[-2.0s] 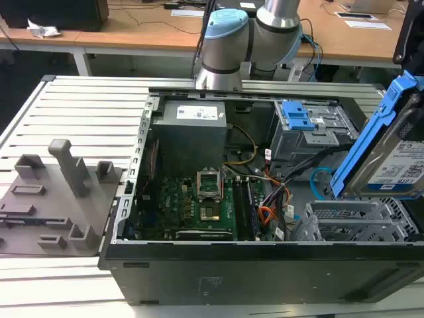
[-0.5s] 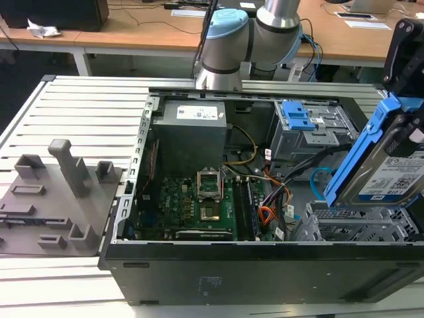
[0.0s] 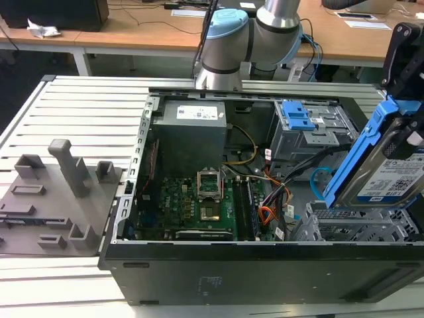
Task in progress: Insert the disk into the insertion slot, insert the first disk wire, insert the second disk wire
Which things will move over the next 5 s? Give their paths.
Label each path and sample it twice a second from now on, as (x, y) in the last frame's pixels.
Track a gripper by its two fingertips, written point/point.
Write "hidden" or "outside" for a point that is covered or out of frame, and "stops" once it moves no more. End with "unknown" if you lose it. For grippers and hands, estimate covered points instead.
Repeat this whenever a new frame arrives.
hard disk in blue caddy: (398, 158) (397, 159) (396, 161) (394, 162) (393, 164) (391, 165) (390, 166) (387, 167) (385, 170) (382, 173) (379, 176)
gripper: (380, 134)/(394, 152) (379, 137)/(392, 155) (378, 138)/(390, 156) (377, 140)/(389, 157) (375, 142)/(388, 160) (373, 145)/(385, 162) (372, 145)/(384, 162) (369, 143)/(380, 161) (365, 148)/(376, 165) (361, 153)/(372, 170) (359, 156)/(370, 173)

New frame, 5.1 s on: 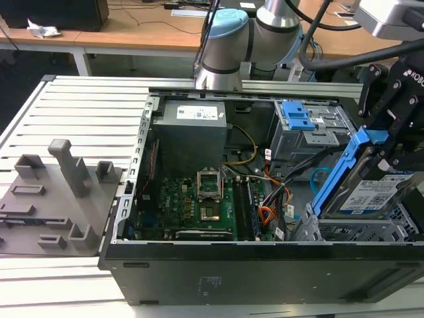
hard disk in blue caddy: (378, 177) (375, 180) (373, 183) (370, 186) (368, 188) (366, 191) (360, 198) (346, 215) (330, 234) stops
gripper: (359, 157)/(369, 174) (356, 161)/(366, 178) (354, 165)/(363, 182) (352, 167)/(361, 184) (350, 170)/(359, 187) (349, 172)/(358, 189) (347, 175)/(356, 191) (346, 172)/(357, 194) (347, 175)/(355, 192) (351, 183)/(351, 184) (351, 183)/(351, 184)

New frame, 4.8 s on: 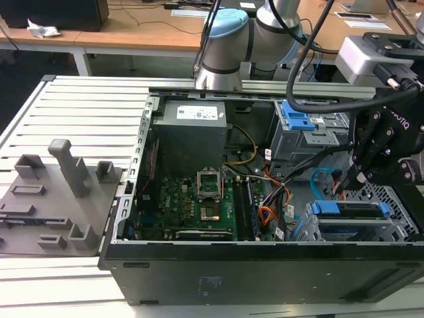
gripper: (351, 183)/(351, 184) (351, 184)/(351, 184) (358, 183)/(358, 183) (357, 186)/(357, 186) (354, 190)/(354, 190) (351, 194)/(351, 194) (350, 196)/(350, 196) (350, 196)/(350, 196) (350, 196)/(350, 196) (351, 196)/(351, 196) (363, 195)/(363, 195)

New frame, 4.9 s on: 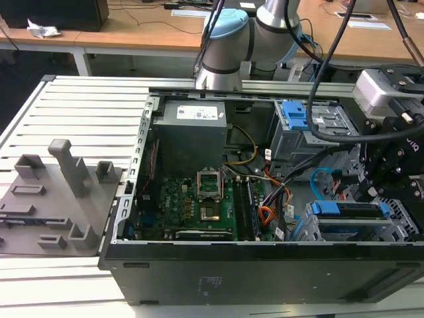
gripper: (361, 195)/(361, 195) (373, 195)/(373, 195) (375, 192)/(375, 192) (373, 189)/(373, 189) (369, 182)/(369, 182) (366, 178)/(366, 178) (364, 175)/(364, 175) (363, 174)/(364, 175) (363, 174)/(364, 175) (360, 169)/(366, 180) (355, 169)/(361, 180)

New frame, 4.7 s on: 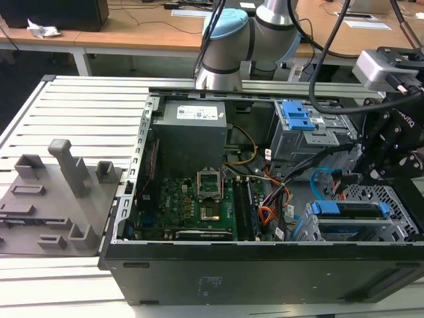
gripper: (359, 170)/(365, 181) (353, 168)/(359, 179) (349, 169)/(354, 180) (348, 172)/(353, 182) (349, 175)/(351, 179) (349, 175)/(351, 179) (354, 175)/(356, 179) (355, 176)/(357, 179) (355, 177)/(357, 180) (357, 179)/(359, 183) (360, 185)/(362, 189)

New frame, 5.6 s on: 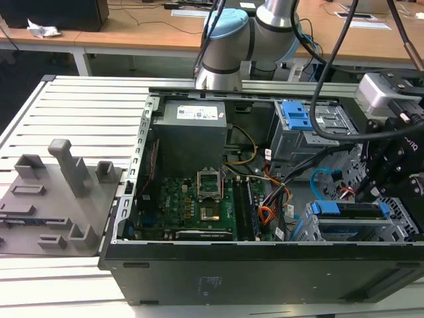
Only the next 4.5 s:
gripper: (364, 192)/(366, 196) (366, 195)/(368, 199) (367, 197)/(369, 201) (365, 196)/(368, 200) (365, 195)/(368, 199) (364, 196)/(367, 200) (366, 197)/(368, 202) (365, 198)/(367, 202) (368, 191)/(373, 199) (377, 183)/(379, 187)

